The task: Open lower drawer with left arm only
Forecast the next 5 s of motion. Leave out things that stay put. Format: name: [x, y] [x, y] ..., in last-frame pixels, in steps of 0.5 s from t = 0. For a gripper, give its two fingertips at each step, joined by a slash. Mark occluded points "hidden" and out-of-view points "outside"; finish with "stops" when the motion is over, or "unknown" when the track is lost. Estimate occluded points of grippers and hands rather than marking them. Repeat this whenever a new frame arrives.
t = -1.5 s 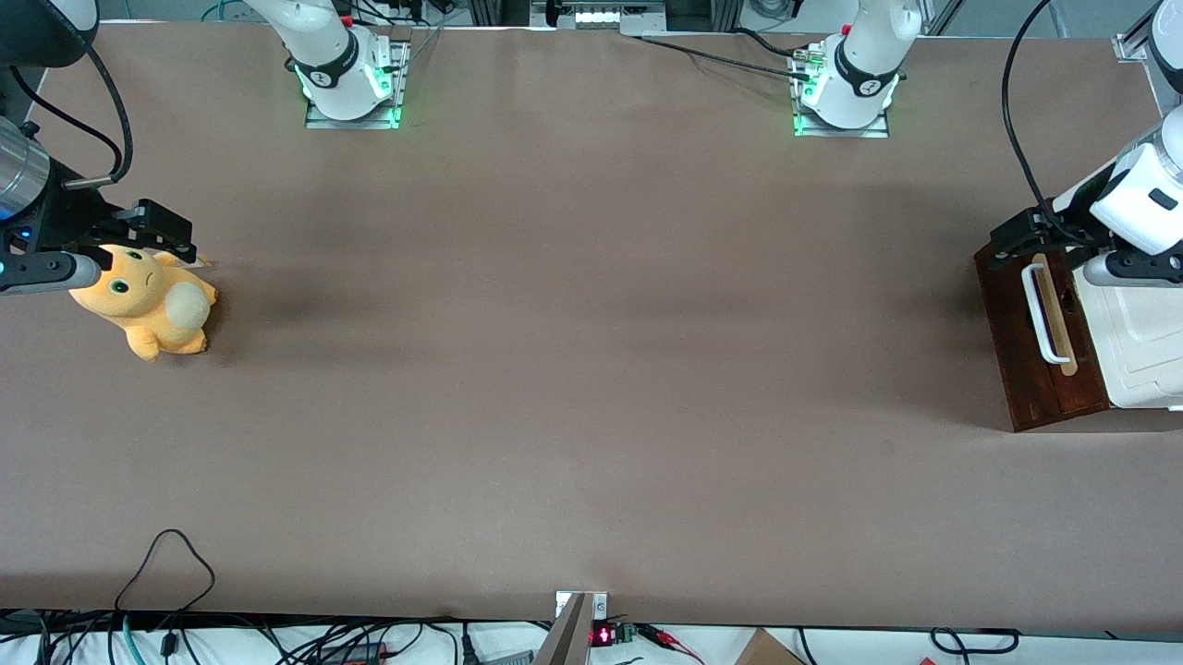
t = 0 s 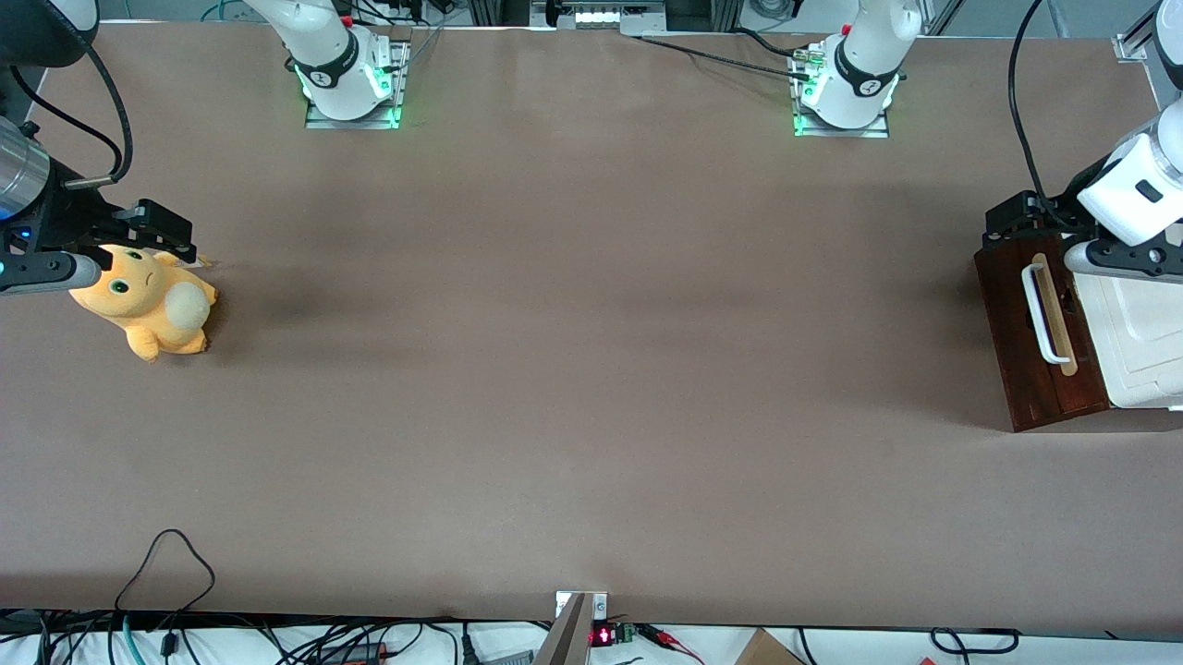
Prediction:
gripper: [987, 243]/[1058, 250] [999, 255]/[1078, 259] [961, 289]/[1029, 274] [969, 308]/[1021, 293] [989, 313]/[1033, 296] [1008, 312]/[1045, 295] [1034, 314]/[1068, 299] [1041, 312]/[1062, 303] [1046, 310]/[1056, 306] [1048, 309]/[1056, 306] [1033, 312]/[1040, 309]

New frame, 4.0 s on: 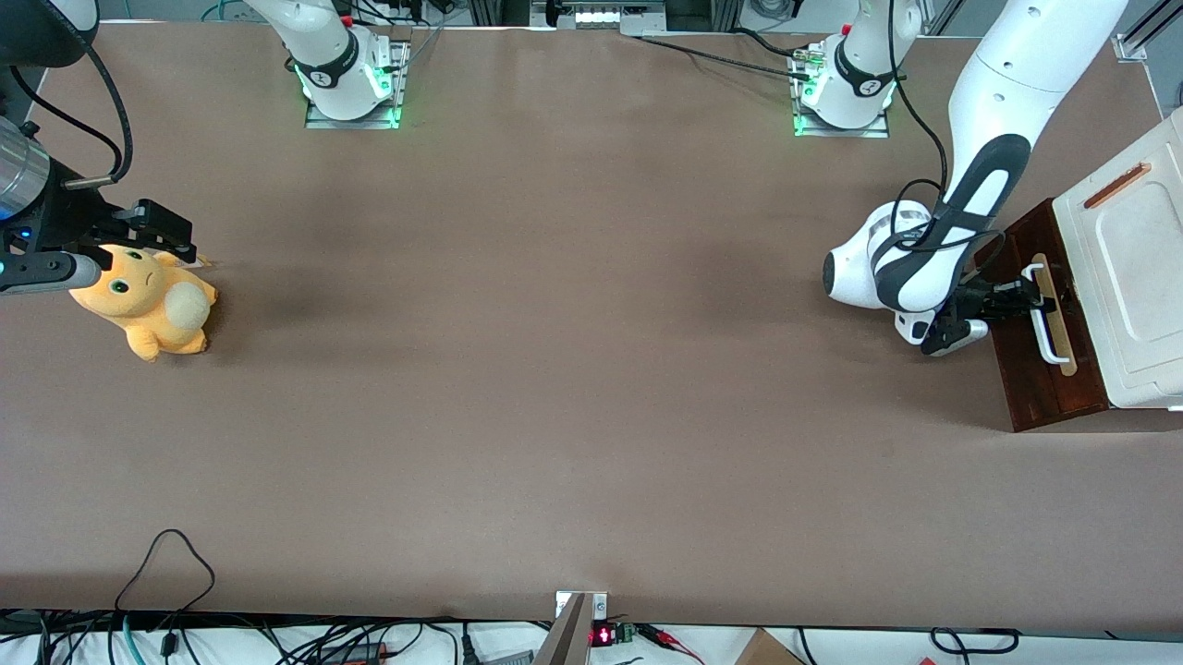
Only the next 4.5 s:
dark wooden drawer with white handle: [1096, 318] [1089, 318] [1076, 318] [1029, 318] stops
gripper: [1046, 310]/[1056, 305] [1048, 309]/[1056, 306] [1028, 313]/[1036, 309] [973, 318]/[980, 314] [955, 323]/[983, 311] [914, 316]/[980, 304] [935, 260]/[1010, 254] [982, 252]/[1057, 256] stops

